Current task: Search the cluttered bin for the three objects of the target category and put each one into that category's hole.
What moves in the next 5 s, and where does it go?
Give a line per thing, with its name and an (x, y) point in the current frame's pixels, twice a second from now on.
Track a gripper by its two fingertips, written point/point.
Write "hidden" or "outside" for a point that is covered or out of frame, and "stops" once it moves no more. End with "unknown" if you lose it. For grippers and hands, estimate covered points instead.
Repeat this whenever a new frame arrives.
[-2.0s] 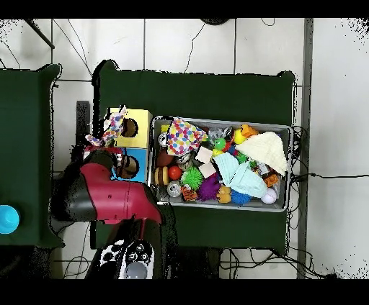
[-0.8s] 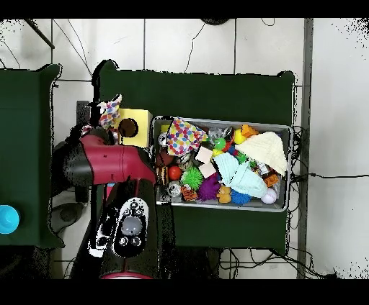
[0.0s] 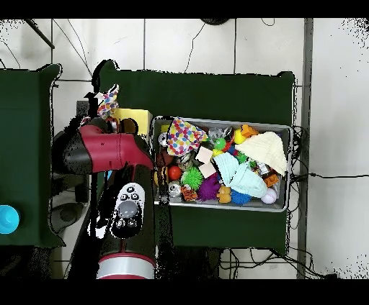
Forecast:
polka-dot cloth: (108, 107) (113, 111) (118, 111) (130, 109) (136, 110) (134, 112) (134, 119) (133, 119) (133, 119) stops
gripper: (110, 117)/(110, 117) (115, 120)/(115, 120) (119, 121)/(119, 121) (132, 118)/(132, 118) (139, 119)/(139, 119) (137, 124)/(137, 124) (135, 133)/(135, 133) (134, 133)/(134, 133) (131, 132)/(131, 132) (130, 130)/(130, 130) (127, 128)/(134, 128)

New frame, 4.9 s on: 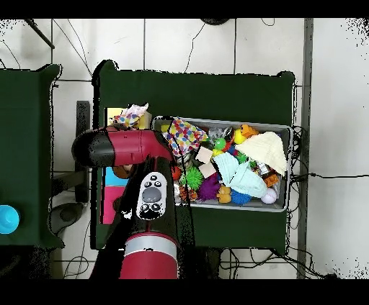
polka-dot cloth: (130, 119) (130, 118) (130, 118) (130, 118) (130, 118) (130, 117) (130, 117) (130, 117) (131, 115) (115, 104) (108, 92)
gripper: (128, 129)/(131, 129) (126, 128)/(135, 127) (127, 128)/(135, 127) (126, 128)/(135, 128) (126, 129)/(135, 128) (126, 129)/(135, 129) (125, 130)/(134, 129) (125, 130)/(134, 129) (126, 129)/(131, 128) (118, 118)/(118, 118) (111, 106)/(111, 106)

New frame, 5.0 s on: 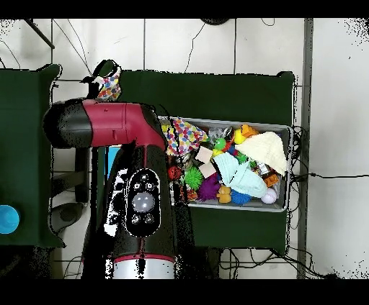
polka-dot cloth: (108, 92) (107, 92) (107, 92) (111, 92) (121, 94) (127, 101) (127, 105) (128, 108) (126, 109) stops
gripper: (110, 106)/(110, 106) (109, 105)/(109, 105) (109, 105)/(109, 105) (112, 104)/(112, 104) (122, 109)/(122, 109) (128, 116)/(128, 116) (127, 119)/(127, 119) (129, 123)/(129, 123) (127, 124)/(127, 124) (125, 127)/(125, 127) (125, 128)/(125, 128)

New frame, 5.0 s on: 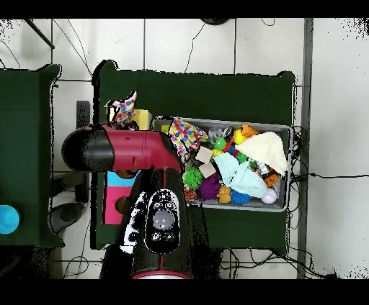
polka-dot cloth: (125, 112) (125, 112) (133, 110) (145, 111) (141, 111) (131, 112) (133, 113) (137, 113) stops
gripper: (125, 127)/(125, 127) (126, 127)/(126, 127) (138, 124)/(138, 124) (145, 125)/(145, 125) (139, 127)/(139, 127) (130, 129)/(130, 129) (124, 130)/(136, 130) (124, 130)/(136, 130) (121, 132)/(134, 132) (118, 136)/(127, 136) (120, 131)/(120, 131)

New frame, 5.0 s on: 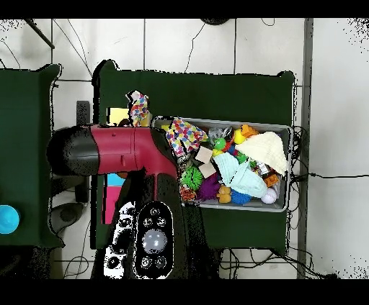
polka-dot cloth: (139, 112) (139, 112) (139, 112) (139, 112) (139, 112) (140, 112) (141, 112) (141, 112) (137, 112) (132, 113) (130, 113)
gripper: (120, 132)/(120, 132) (120, 129)/(120, 129) (123, 129)/(123, 129) (124, 130)/(124, 130) (127, 126)/(127, 126) (133, 123)/(133, 123) (136, 127)/(136, 127) (136, 129)/(136, 129) (132, 130)/(132, 130) (128, 130)/(128, 130) (127, 130)/(127, 130)

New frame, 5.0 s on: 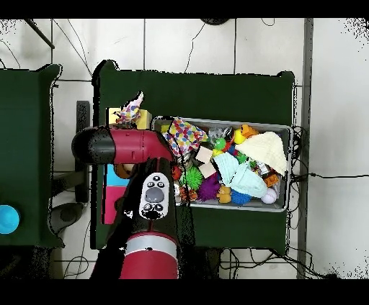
polka-dot cloth: (130, 113) (130, 113) (128, 112) (129, 112) (129, 111) (129, 111) (121, 116) stops
gripper: (127, 130)/(127, 130) (129, 129)/(129, 129) (138, 125)/(138, 125) (139, 126)/(139, 126) (139, 128)/(139, 128) (134, 131)/(134, 131) (129, 126)/(129, 126) (126, 123)/(126, 123) (125, 123)/(125, 123) (127, 123)/(127, 123) (129, 121)/(129, 121)

